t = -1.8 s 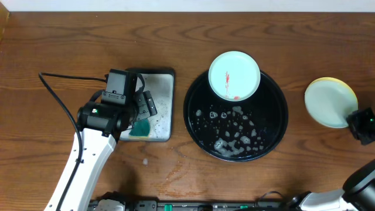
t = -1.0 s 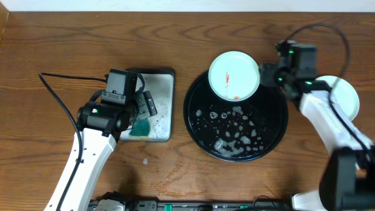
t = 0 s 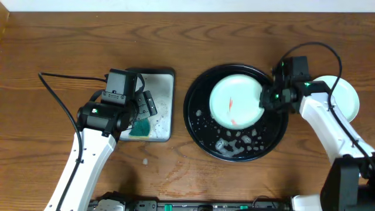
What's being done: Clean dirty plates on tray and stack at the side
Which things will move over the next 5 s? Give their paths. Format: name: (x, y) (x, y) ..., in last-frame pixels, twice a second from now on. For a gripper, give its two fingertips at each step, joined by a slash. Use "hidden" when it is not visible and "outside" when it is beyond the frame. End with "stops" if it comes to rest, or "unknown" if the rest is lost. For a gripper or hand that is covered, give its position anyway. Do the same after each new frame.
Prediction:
mint plate with red stain: (237, 101) (234, 116) (233, 120) (233, 120) (234, 120) (235, 120) (240, 121) (240, 121) (241, 121) (240, 121) (236, 120)
green and yellow sponge: (140, 121) (140, 121) (140, 122) (141, 123) (151, 123) (189, 113) (215, 113) (222, 119) (230, 124) (238, 122) (218, 118)
robot's left gripper: (125, 110)/(150, 102) (125, 110)/(150, 103) (127, 121)/(150, 113) (139, 125)/(142, 124) (147, 126)/(149, 125) (182, 105)/(184, 105) (225, 116)/(227, 117) (232, 122)/(234, 122) (233, 123)/(235, 123) (239, 125)/(241, 124) (212, 121)/(214, 121)
robot's right gripper: (263, 100)/(263, 100) (253, 123)/(264, 125) (254, 110)/(265, 109) (252, 116)/(261, 115) (258, 116)/(266, 116) (255, 118)/(260, 118) (255, 121)/(259, 121) (264, 116)/(272, 117) (263, 119)/(263, 119) (262, 120)/(262, 120) (259, 122)/(259, 122)

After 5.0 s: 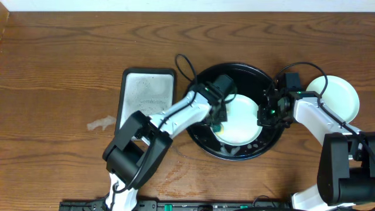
green and yellow sponge: (218, 118) (230, 111) (229, 111) (228, 110) (225, 112) (220, 117) (202, 120) (176, 120) (150, 120) stops
robot's left gripper: (212, 121)/(214, 121) (233, 114)/(235, 114) (239, 128)/(241, 128) (207, 118)/(209, 118) (240, 115)/(242, 115) (230, 128)/(232, 128) (208, 115)/(210, 115) (171, 96)/(174, 95) (140, 114)/(148, 111) (135, 112)/(156, 108) (133, 113)/(156, 108)
robot's right gripper: (259, 122)/(259, 122) (258, 122)/(258, 122) (258, 122)/(258, 122) (255, 123)/(255, 123) (256, 122)/(256, 122) (256, 122)/(256, 122) (255, 122)/(255, 122) (255, 121)/(255, 121) (263, 118)/(263, 118) (266, 110)/(266, 110) (252, 110)/(252, 110)

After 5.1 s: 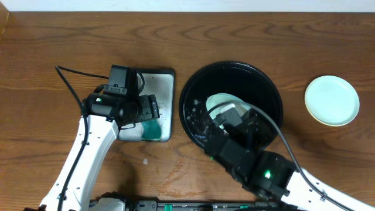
mint plate with red stain: (234, 114) (236, 114) (236, 114) (236, 114) (236, 114) (241, 111) (272, 99) (328, 91) (333, 100) stops
robot's right gripper: (250, 112)/(250, 112) (249, 112)/(249, 112) (249, 112)/(249, 112) (250, 112)/(250, 112) (250, 112)/(250, 112) (250, 111)/(250, 111) (289, 93)/(289, 93) (355, 115)/(355, 115) (346, 81)/(354, 92) (257, 107)/(271, 107) (228, 119)/(253, 109)

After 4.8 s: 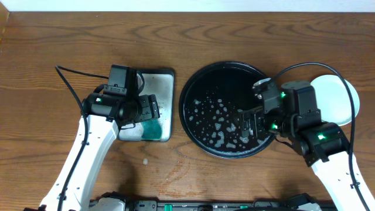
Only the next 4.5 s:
robot's left gripper: (133, 113)/(157, 108) (133, 113)/(157, 108) (133, 113)/(157, 108) (133, 113)/(157, 108) (133, 113)/(157, 108) (116, 89)/(143, 88) (105, 119)/(131, 118) (111, 121)/(135, 119) stops
robot's right gripper: (231, 117)/(256, 108) (233, 109)/(261, 98) (263, 124)/(297, 113) (259, 127)/(290, 117) stops

